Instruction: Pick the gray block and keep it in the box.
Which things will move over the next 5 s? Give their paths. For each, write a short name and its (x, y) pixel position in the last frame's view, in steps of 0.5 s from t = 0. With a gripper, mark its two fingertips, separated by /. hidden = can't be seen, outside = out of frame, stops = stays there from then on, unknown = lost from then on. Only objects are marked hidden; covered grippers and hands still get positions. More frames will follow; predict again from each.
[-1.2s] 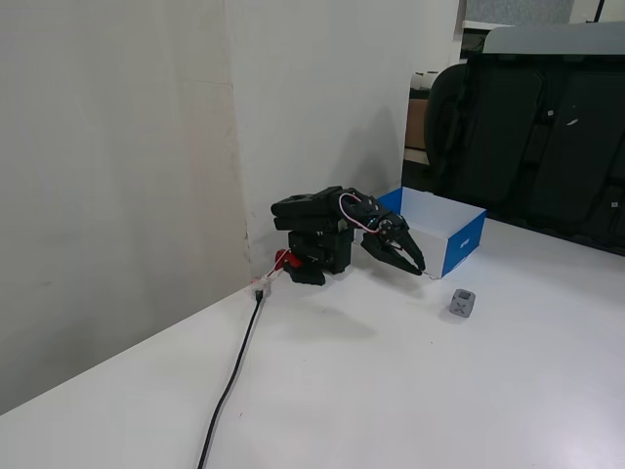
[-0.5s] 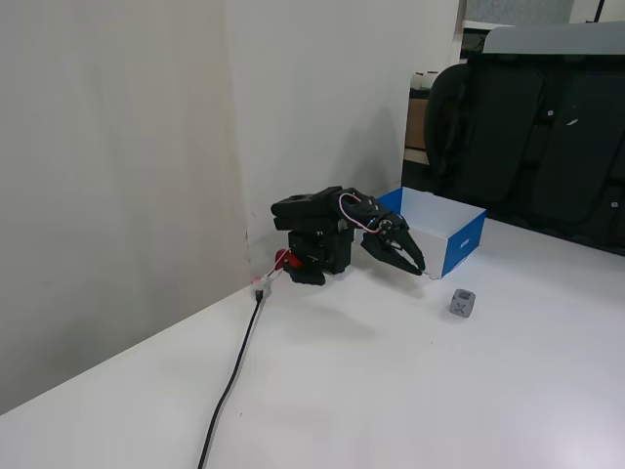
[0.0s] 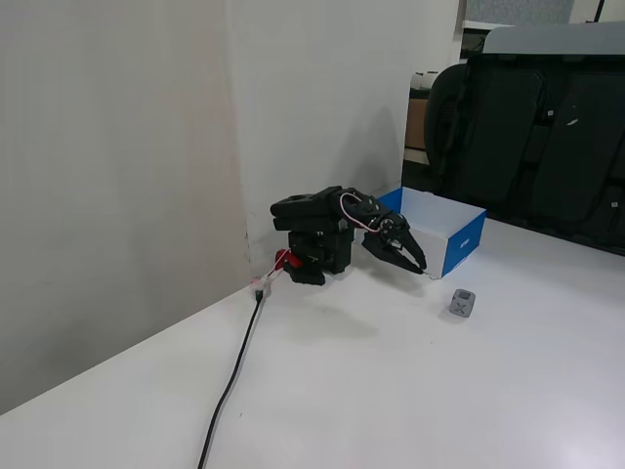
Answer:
gray block: (462, 303) (462, 303) (462, 303) (462, 303) (463, 304) (462, 274) (460, 236) (434, 211) (419, 196) hidden hidden
black robot gripper: (422, 274)/(426, 269) (424, 244)/(428, 238) (442, 268)/(456, 262) (444, 291)/(477, 287) (450, 301)/(485, 302) (450, 274)/(480, 272) (448, 238)/(473, 232) (429, 218)/(446, 208) (421, 211)/(437, 194) (435, 201)/(451, 190) (442, 199)/(449, 193)

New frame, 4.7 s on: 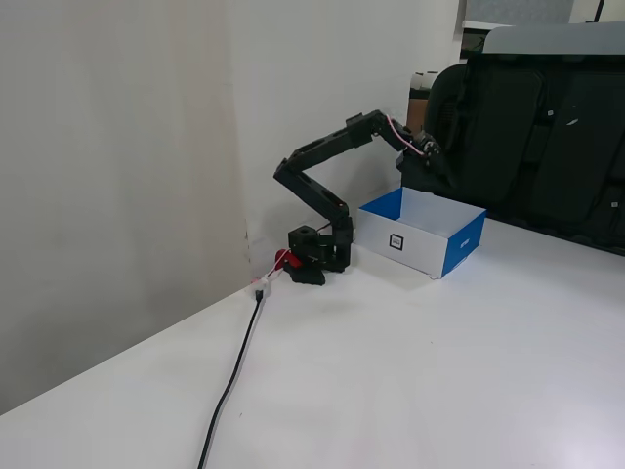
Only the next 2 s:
black robot gripper: (441, 191)/(455, 187) (442, 203)/(445, 197) (415, 257)/(418, 251) (407, 282)/(411, 278) (407, 282)/(411, 278)

